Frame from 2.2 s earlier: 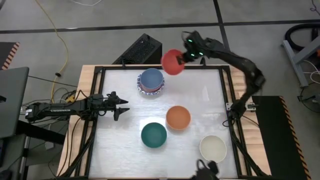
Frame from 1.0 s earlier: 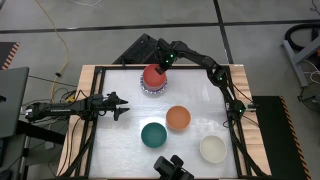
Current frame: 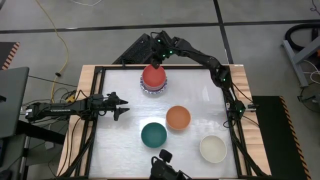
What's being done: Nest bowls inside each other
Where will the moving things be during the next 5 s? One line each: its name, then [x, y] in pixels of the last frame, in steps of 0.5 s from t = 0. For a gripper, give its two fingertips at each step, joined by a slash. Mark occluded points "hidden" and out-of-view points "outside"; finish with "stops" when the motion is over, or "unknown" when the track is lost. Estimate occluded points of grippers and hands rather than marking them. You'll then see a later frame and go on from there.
orange bowl: [178, 118] [178, 118] [178, 118] [178, 118] [178, 118] [178, 118] [178, 111] [169, 98] [155, 80] [154, 69] [156, 75]
robot's right gripper: [151, 60]/[152, 58] [153, 66]/[153, 65] [161, 65]/[162, 65] [181, 87]/[181, 87] [180, 107]/[181, 105] [181, 112]/[182, 108] [180, 110]/[180, 110] [170, 90]/[170, 90] [156, 71]/[156, 70] [157, 63]/[157, 62] [158, 69]/[159, 67]

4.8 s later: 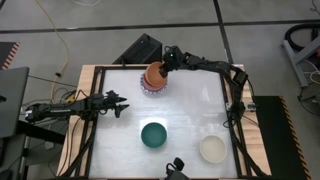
robot's right gripper: [159, 68]/[159, 67] [157, 69]/[159, 65] [153, 60]/[155, 57] [152, 66]/[153, 65] [153, 66]/[154, 64] [179, 93]/[179, 91] [206, 120]/[207, 118] [211, 137]/[215, 131] [210, 137]/[215, 131] [210, 138]/[214, 131] [210, 134]/[212, 129]

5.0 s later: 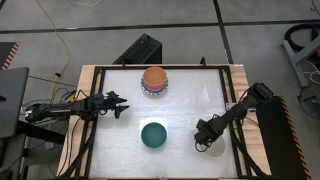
cream bowl: [213, 145] [193, 130] [180, 107] [168, 86] [161, 73] [159, 72] [158, 73] [156, 74] [155, 74] stops
robot's right gripper: [210, 134]/[212, 129] [197, 120]/[197, 119] [187, 97]/[187, 96] [169, 73]/[169, 72] [166, 61]/[166, 61] [158, 58]/[158, 57] [159, 64]/[159, 64] [158, 67]/[159, 63] [158, 59]/[159, 55] [154, 63]/[154, 62] [156, 59]/[156, 58]

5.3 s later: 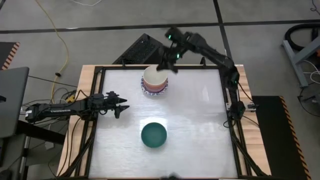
dark green bowl: [154, 135] [154, 135] [154, 135] [154, 135] [154, 135] [154, 135] [159, 131] [157, 114] [154, 85] [155, 60] [158, 66]
robot's right gripper: [157, 71]/[157, 69] [164, 101]/[164, 98] [164, 124]/[165, 117] [156, 121]/[157, 114] [154, 125]/[154, 118] [155, 128]/[155, 124] [159, 123]/[159, 123] [156, 108]/[156, 108] [153, 63]/[153, 62] [161, 58]/[161, 58] [164, 64]/[164, 63]

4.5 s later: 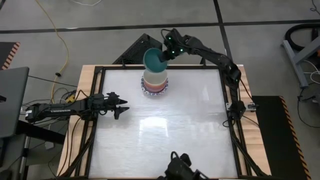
dark green bowl: [155, 60] [158, 66] [157, 71] [156, 74] stops
robot's left gripper: [128, 102]/[129, 108] [128, 102]/[129, 108] [128, 102]/[129, 108] [128, 102]/[129, 108] [128, 102]/[129, 108] [128, 102]/[130, 108] [130, 103]/[129, 109] [130, 104]/[129, 110] [128, 96]/[127, 104] [115, 81]/[118, 87] [119, 92]/[119, 100]
robot's right gripper: [161, 58]/[161, 58] [164, 64]/[164, 63] [163, 67]/[164, 66] [159, 68]/[161, 67] [159, 68]/[162, 64] [161, 62]/[164, 58] [159, 66]/[160, 60] [161, 68]/[163, 64] [169, 67]/[168, 62] [202, 104]/[194, 97] [209, 108]/[200, 103]

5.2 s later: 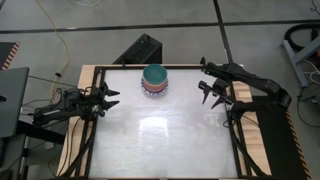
robot's left gripper: [119, 93]/[119, 101] [121, 93]/[120, 101] [122, 86]/[124, 93] [120, 84]/[124, 90] [124, 91]/[125, 98] [125, 95]/[124, 103] [126, 95]/[125, 103] [129, 98]/[128, 104] stops
robot's right gripper: [211, 108]/[202, 103] [209, 111]/[201, 106] [199, 121]/[191, 118] [193, 146]/[186, 147] [160, 153]/[152, 146] [190, 123]/[185, 113] [197, 119]/[193, 109] [207, 118]/[203, 109] stops

